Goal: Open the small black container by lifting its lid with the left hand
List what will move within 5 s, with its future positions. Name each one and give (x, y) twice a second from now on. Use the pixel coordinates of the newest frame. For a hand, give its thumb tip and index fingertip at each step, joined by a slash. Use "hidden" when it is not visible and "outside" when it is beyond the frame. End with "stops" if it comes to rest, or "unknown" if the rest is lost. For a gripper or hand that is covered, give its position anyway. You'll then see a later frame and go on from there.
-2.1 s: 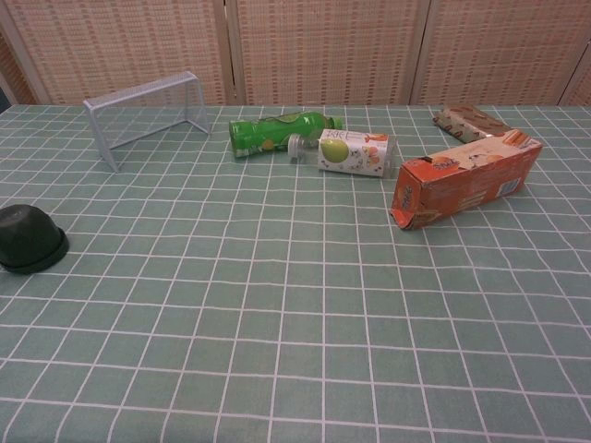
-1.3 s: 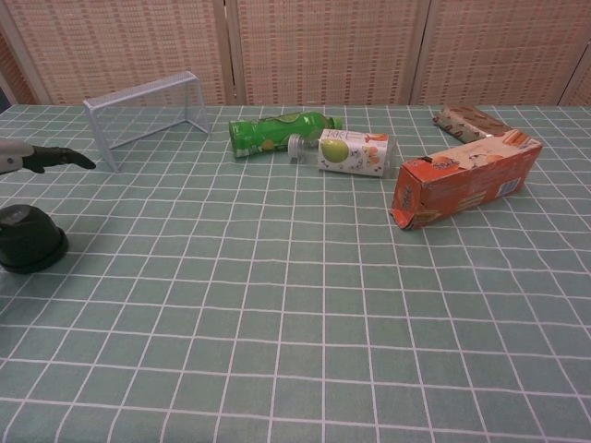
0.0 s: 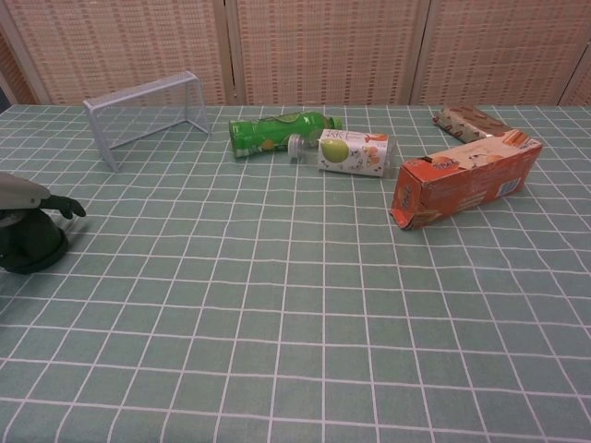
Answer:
black dome-shaped lid: (26, 235) (24, 236) (23, 230) (30, 199) (34, 139) (26, 101) (10, 194) hidden (2, 233) (49, 209) (63, 244)
black round container base: (32, 249) (30, 249) (30, 244) (41, 210) (60, 144) (55, 101) (20, 204) hidden (3, 244) (63, 221) (76, 256)
left robot hand: (13, 259)/(84, 215) (19, 261)/(69, 230) (24, 254)/(63, 226) (33, 216)/(70, 189) (44, 140)/(74, 126) (19, 85)/(68, 98) (8, 206)/(51, 183) outside (0, 252)/(24, 226) (55, 224)/(92, 198) (67, 264)/(107, 232)

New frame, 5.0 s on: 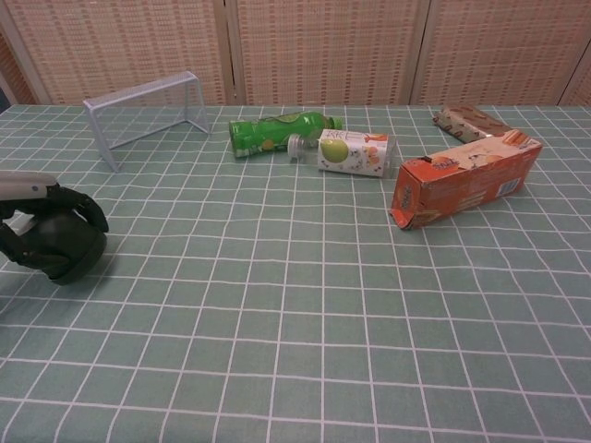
black dome-shaped lid: (62, 243) (76, 255) (73, 251) (70, 253) (70, 252) (70, 251) (69, 248) (70, 247) (69, 249) (66, 242) (54, 224)
black round container base: (75, 255) (87, 272) (84, 263) (79, 266) stops
left robot hand: (66, 262)/(106, 231) (85, 282)/(121, 250) (79, 278)/(130, 219) (76, 279)/(128, 222) (73, 276)/(125, 215) (68, 268)/(119, 210) (64, 267)/(106, 225) (64, 267)/(102, 229) (63, 268)/(100, 231) (57, 259)/(96, 221) (44, 241)/(84, 199)

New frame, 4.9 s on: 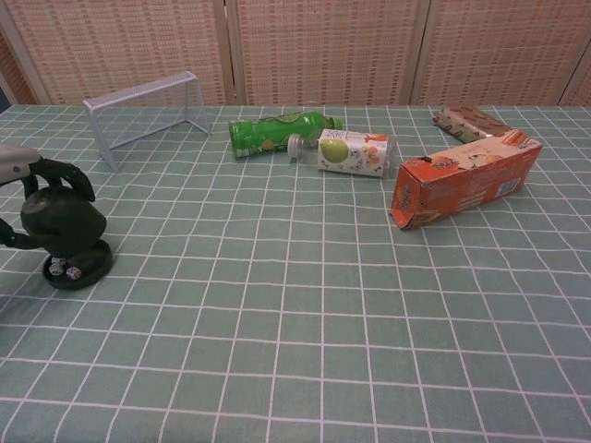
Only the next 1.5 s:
black dome-shaped lid: (63, 221) (30, 230) (10, 234) (10, 234)
left robot hand: (53, 240)/(92, 200) (20, 245)/(62, 195) (0, 230)/(32, 171) (0, 203)/(14, 142)

